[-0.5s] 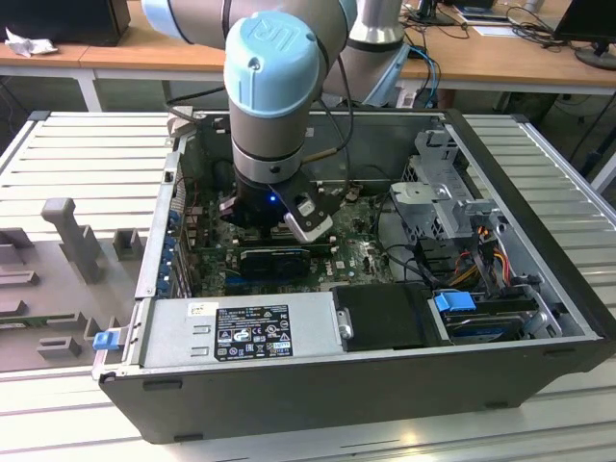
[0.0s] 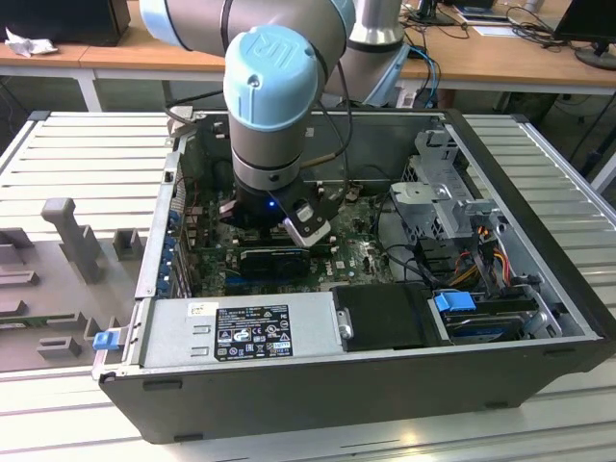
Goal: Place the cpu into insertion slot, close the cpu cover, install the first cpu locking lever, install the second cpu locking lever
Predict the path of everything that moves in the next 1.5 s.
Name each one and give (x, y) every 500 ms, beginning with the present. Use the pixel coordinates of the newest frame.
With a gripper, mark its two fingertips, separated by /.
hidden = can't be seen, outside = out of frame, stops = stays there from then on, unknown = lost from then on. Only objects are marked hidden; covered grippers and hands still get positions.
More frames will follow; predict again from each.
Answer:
gripper: (265, 234)/(264, 234) (263, 235)/(262, 235) (262, 226)/(262, 226) (262, 219)/(262, 219)

